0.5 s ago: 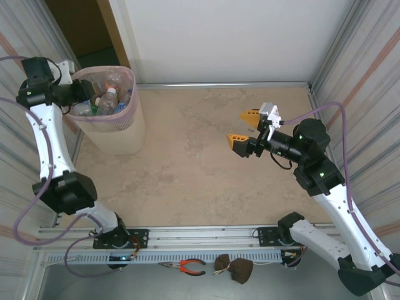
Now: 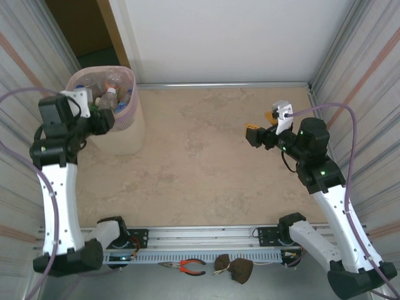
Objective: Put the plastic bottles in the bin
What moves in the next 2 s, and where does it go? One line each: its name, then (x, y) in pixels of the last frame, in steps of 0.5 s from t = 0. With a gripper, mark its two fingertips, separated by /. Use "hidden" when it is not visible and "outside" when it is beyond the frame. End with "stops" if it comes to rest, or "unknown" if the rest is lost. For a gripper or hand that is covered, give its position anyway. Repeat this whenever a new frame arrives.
robot's left gripper: (97, 115)/(110, 114) (105, 146)/(128, 142) (112, 160)/(134, 157) (117, 149)/(138, 149) (126, 142)/(146, 144)
robot's right gripper: (247, 124)/(265, 115) (266, 142)/(289, 142) (279, 151)/(301, 157) (276, 144)/(296, 149) (267, 141)/(287, 143)

